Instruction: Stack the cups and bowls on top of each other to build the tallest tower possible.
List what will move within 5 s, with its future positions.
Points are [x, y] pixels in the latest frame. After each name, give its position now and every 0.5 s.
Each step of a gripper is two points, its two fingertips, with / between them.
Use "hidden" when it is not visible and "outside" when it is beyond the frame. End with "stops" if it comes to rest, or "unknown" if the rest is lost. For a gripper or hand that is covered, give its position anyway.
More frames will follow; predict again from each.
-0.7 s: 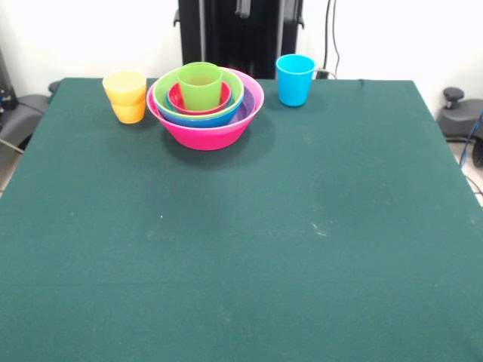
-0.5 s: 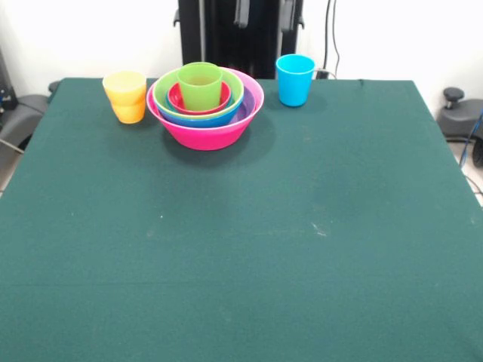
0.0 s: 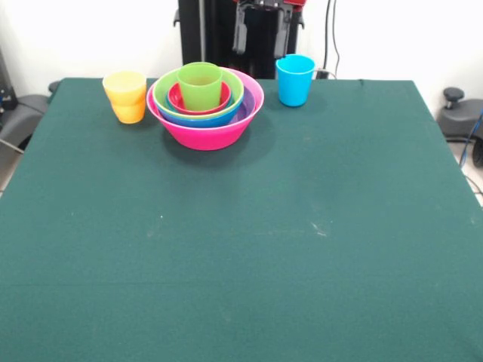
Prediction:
gripper: [279, 54]/[249, 50] [253, 23]/[224, 18] outside outside outside outside outside [294, 17]/[269, 15] [270, 49]/[244, 47] [256, 92]/[229, 89] [256, 97]/[230, 93]

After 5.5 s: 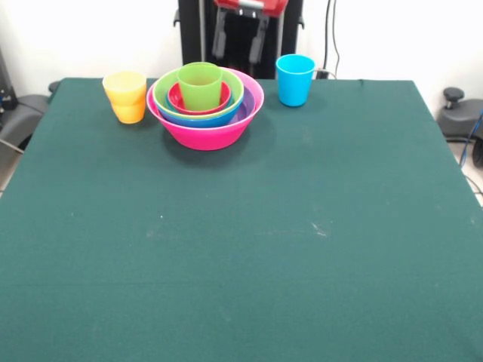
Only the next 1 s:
gripper: [254, 62]/[227, 57] [233, 5]/outside outside

